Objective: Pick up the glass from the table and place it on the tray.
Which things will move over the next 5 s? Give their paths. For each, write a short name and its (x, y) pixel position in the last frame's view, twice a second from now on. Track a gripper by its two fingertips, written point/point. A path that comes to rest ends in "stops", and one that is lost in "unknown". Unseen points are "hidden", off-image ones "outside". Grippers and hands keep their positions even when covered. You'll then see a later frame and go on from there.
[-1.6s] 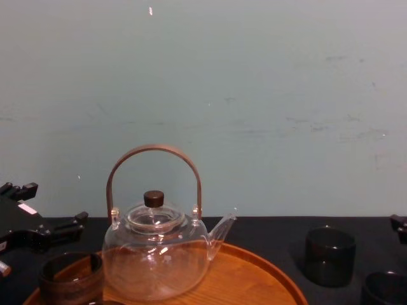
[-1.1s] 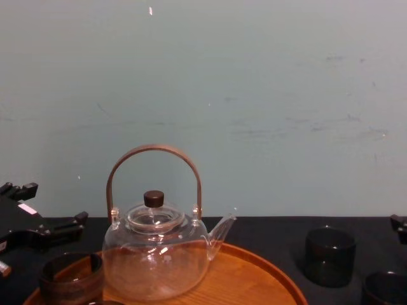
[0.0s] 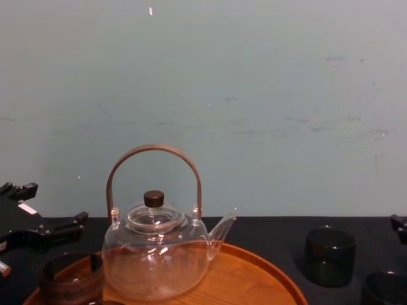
dark smoked glass cup: (387, 297) (387, 297) (387, 297) (387, 297) (387, 297) (386, 297) (386, 297) (383, 295) (379, 292) stops
right gripper: (392, 221)/(406, 203) (385, 228)/(406, 210) (380, 244)/(406, 225) (380, 274)/(406, 251) (378, 300)/(406, 278) outside outside outside (342, 304)/(389, 286) stops

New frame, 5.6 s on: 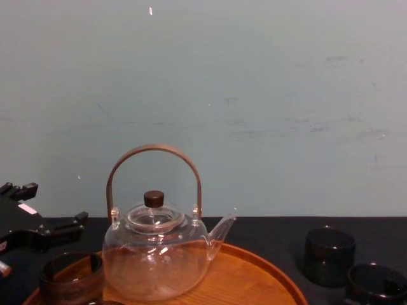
dark smoked glass cup: (377, 291) (380, 286) (365, 270) (321, 276) (279, 285) (238, 289) (206, 295) (191, 301) (186, 303) stops
right gripper: (343, 304)/(389, 285) (348, 299)/(390, 278) (333, 281)/(375, 257) (288, 290)/(328, 264) (252, 302)/(287, 273) (214, 304)/(247, 276) (183, 304)/(216, 288) (168, 304)/(200, 302) (162, 304)/(194, 304) (159, 304)/(192, 304) (158, 304)/(193, 304)

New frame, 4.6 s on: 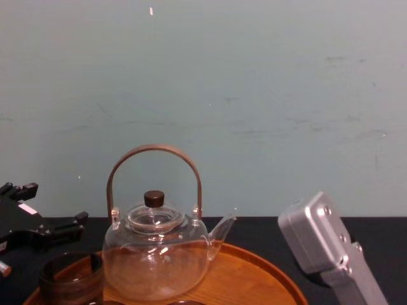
right gripper: (159, 304)/(191, 304) (158, 304)/(193, 304) (167, 304)/(203, 289) (181, 304)/(216, 273) (220, 300)/(259, 256) (302, 282)/(346, 240) (373, 261)/(406, 234) (365, 242)/(403, 224) (352, 231)/(391, 215) (327, 236)/(364, 217) (310, 238)/(348, 220)

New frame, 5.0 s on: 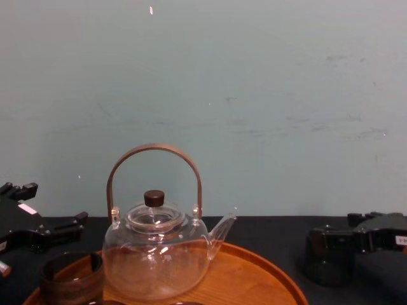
right gripper: (310, 238)/(348, 220) (308, 240)/(345, 222) (306, 241)/(342, 224) (312, 231)/(348, 215) (318, 221)/(354, 205) (320, 219)/(356, 203) (316, 227)/(351, 212) (312, 236)/(347, 220) (310, 237)/(346, 221) (320, 227)/(356, 212) (328, 238)/(363, 222)

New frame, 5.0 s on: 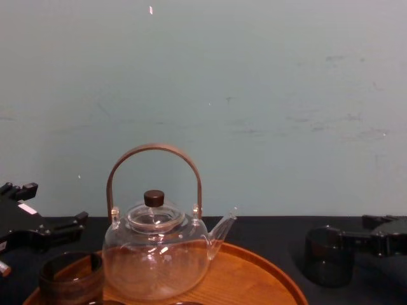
dark smoked glass cup: (329, 257) (329, 257) (329, 257) (329, 257) (330, 256) (330, 252) (321, 242) (296, 238) (263, 248) (246, 257) (240, 265)
right gripper: (328, 238)/(363, 222) (321, 243)/(357, 227) (316, 245)/(351, 230) (311, 247)/(346, 232) (307, 248)/(341, 234) (308, 244)/(341, 231) (301, 235)/(332, 220) (277, 232)/(307, 214) (243, 243)/(273, 222) (226, 252)/(257, 231) (220, 259)/(251, 238)

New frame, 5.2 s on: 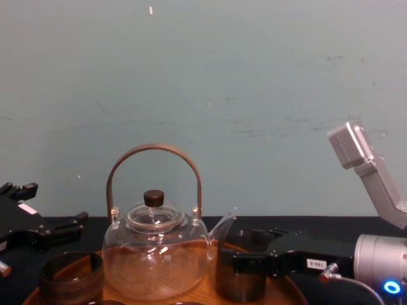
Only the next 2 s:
right gripper: (221, 258)/(252, 237) (227, 249)/(259, 225) (248, 234)/(283, 210) (298, 228)/(336, 206) (359, 230)/(401, 210)

